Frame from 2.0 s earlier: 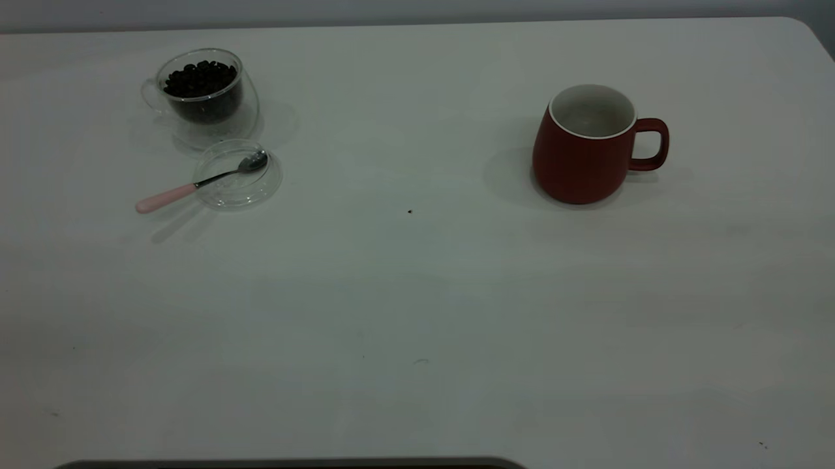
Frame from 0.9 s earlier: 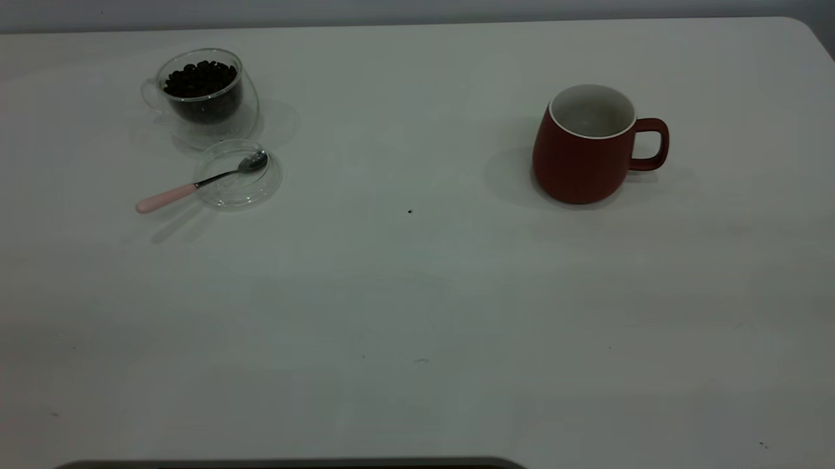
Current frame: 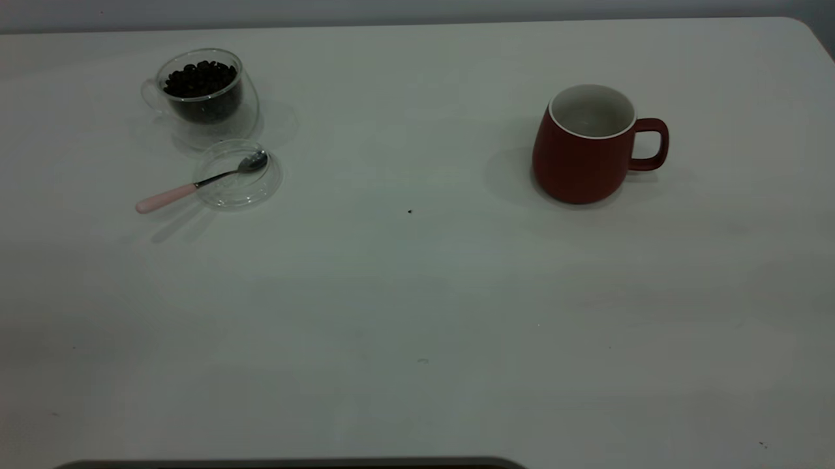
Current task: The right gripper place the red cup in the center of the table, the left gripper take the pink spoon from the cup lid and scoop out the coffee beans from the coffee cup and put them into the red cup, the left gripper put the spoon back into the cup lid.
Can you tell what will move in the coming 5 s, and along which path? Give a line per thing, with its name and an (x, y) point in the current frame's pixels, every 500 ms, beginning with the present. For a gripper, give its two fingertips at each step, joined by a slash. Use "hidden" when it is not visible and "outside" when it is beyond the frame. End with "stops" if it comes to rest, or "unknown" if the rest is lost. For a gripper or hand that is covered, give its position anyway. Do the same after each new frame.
red cup: (591, 143) (591, 143) (591, 143) (591, 143) (591, 143) (492, 132) (415, 139) stops
robot's right gripper: outside outside (789, 61)/(832, 39) (696, 136)/(707, 99) (644, 157)/(656, 121) (526, 155)/(536, 116) (449, 154)/(458, 114) (518, 22)/(560, 18) outside outside outside

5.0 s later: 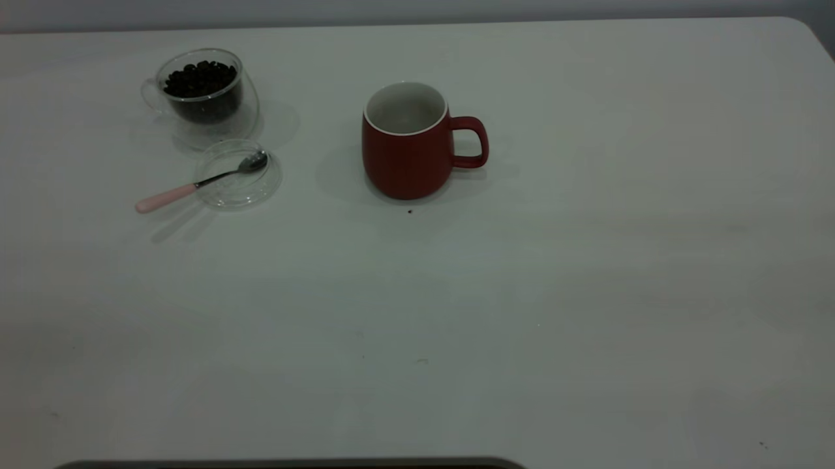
robot's left gripper: outside outside outside outside outside outside (98, 182)/(115, 150) (90, 225)/(115, 185) (112, 228)/(136, 183) (139, 233)/(162, 190) (143, 225)/(167, 183)

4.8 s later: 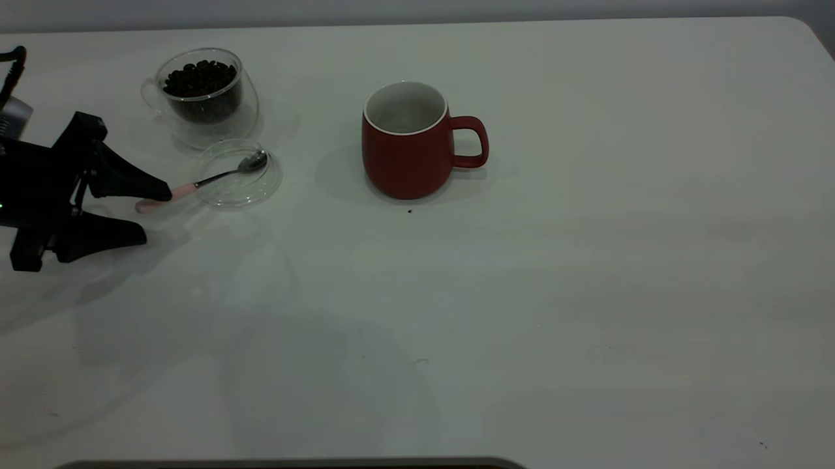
pink-handled spoon: (202, 182) (202, 182) (202, 182) (202, 182) (202, 182) (192, 172) (178, 163) (153, 134) (129, 98) hidden (121, 42)
clear glass lid: (237, 176) (237, 176) (237, 176) (237, 176) (237, 176) (239, 173) (230, 169) (221, 167) stops
robot's left gripper: (145, 233)/(169, 191) (143, 223)/(167, 181) (143, 222)/(167, 180) (167, 228)/(193, 189) (168, 222)/(193, 184) (180, 200)/(187, 189) (146, 158)/(151, 149) (126, 145)/(132, 136) (56, 20)/(64, 13) outside (73, 31)/(79, 26)

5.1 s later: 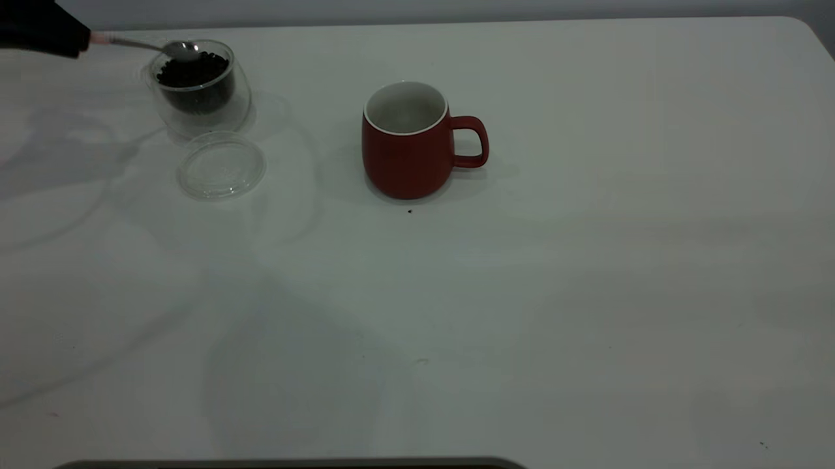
pink-handled spoon: (121, 42) (138, 61) (145, 69) (139, 72) (143, 62) (160, 51) (196, 57) (253, 72) (310, 88) (333, 94) (333, 95)
robot's left gripper: (77, 38)/(82, 34) (104, 73)/(109, 68) (116, 78)/(121, 73) (86, 79)/(89, 71) (103, 71)/(105, 61) (105, 66)/(106, 56) (174, 67)/(175, 57) (255, 75)/(257, 66) (275, 97)/(278, 89) (292, 102)/(294, 96) (291, 102)/(293, 99)

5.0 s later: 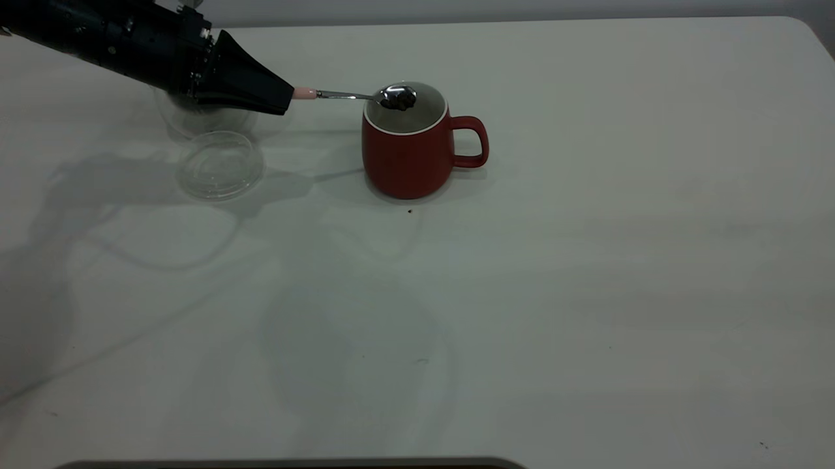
pink-handled spoon: (333, 95) (323, 77) (313, 58) (271, 71) (208, 104) (144, 137) (147, 149) (165, 157) (177, 163) (181, 168) (187, 172)
robot's left gripper: (291, 102)/(293, 99) (280, 79)/(282, 77) (282, 74)/(284, 72) outside outside (44, 127)/(48, 120) (117, 167)/(120, 161) (128, 163)/(131, 158) (134, 174)/(138, 169) (131, 180)/(140, 166) (111, 151)/(120, 136)

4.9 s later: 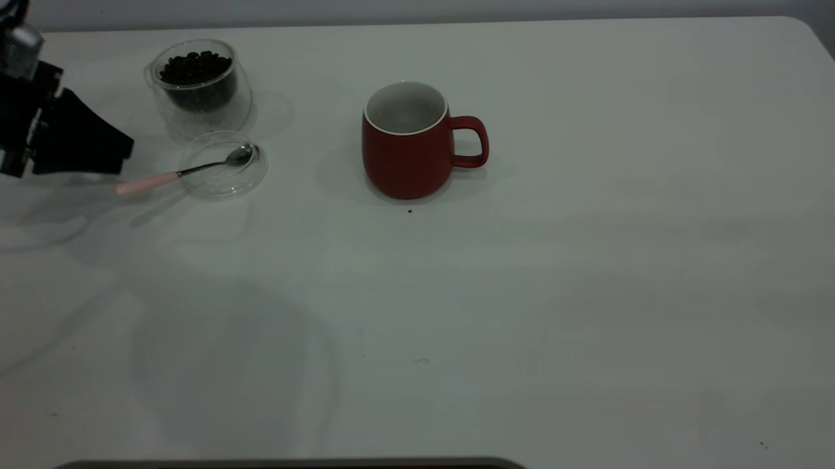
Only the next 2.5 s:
robot's left gripper: (120, 164)/(129, 149) outside outside outside outside outside

